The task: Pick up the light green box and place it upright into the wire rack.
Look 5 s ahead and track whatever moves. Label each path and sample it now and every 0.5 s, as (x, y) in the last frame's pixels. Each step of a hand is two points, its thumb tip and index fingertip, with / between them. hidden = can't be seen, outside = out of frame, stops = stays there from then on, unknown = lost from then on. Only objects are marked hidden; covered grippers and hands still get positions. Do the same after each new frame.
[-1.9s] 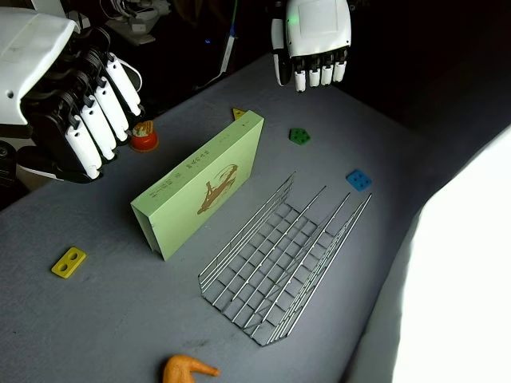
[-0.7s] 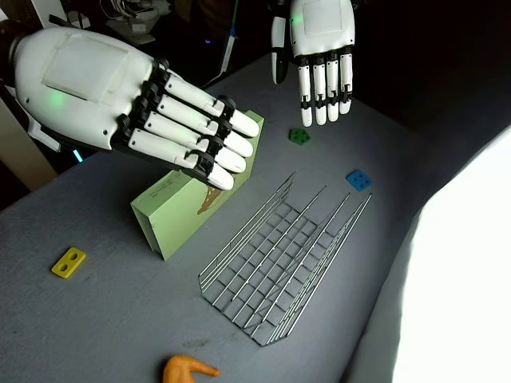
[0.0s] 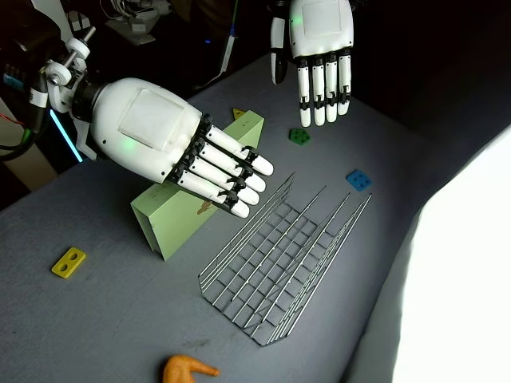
light green box: (200, 184) (200, 184) (200, 184) (200, 184) (194, 178) (201, 169) (211, 162) (226, 161) (241, 160) (246, 179) (252, 184)
left white robot hand: (198, 156)/(272, 171) (200, 156)/(275, 168) (199, 161)/(265, 175) (199, 167)/(255, 182) (197, 163)/(228, 174) (199, 149)/(237, 159) (206, 138)/(249, 147) (222, 131)/(268, 138) (238, 124)/(287, 130) (243, 146)/(291, 153) (251, 154)/(297, 160)

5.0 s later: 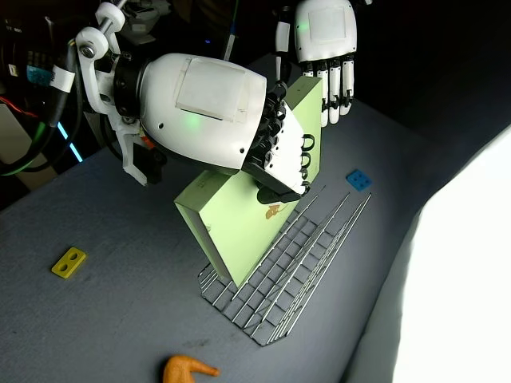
light green box: (252, 184) (253, 196) (253, 207) (254, 217) (254, 219) (253, 221) (253, 223) (264, 229) stops
left white robot hand: (251, 154)/(297, 160) (252, 169)/(297, 176) (254, 184)/(295, 192) (255, 196)/(293, 207) (255, 200)/(292, 211) (254, 202)/(291, 213) (254, 205)/(296, 214) (255, 199)/(321, 215) (259, 188)/(341, 205) (205, 162)/(283, 174) (152, 152)/(209, 158)

